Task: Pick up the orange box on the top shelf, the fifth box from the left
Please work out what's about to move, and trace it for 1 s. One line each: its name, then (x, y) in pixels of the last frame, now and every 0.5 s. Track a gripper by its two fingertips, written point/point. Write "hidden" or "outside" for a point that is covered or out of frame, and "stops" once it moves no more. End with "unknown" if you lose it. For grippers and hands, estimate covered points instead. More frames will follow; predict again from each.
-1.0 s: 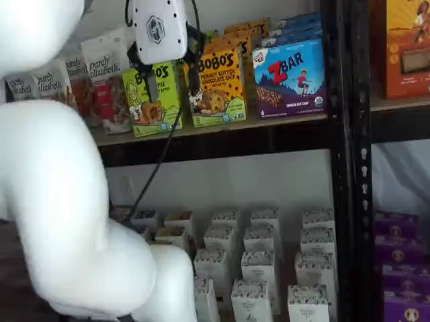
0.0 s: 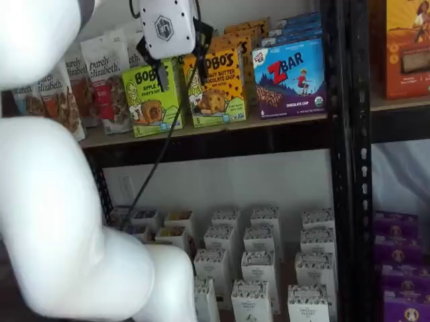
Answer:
gripper: (168, 86)/(205, 81) (176, 63)/(210, 57) (182, 51)/(215, 44)

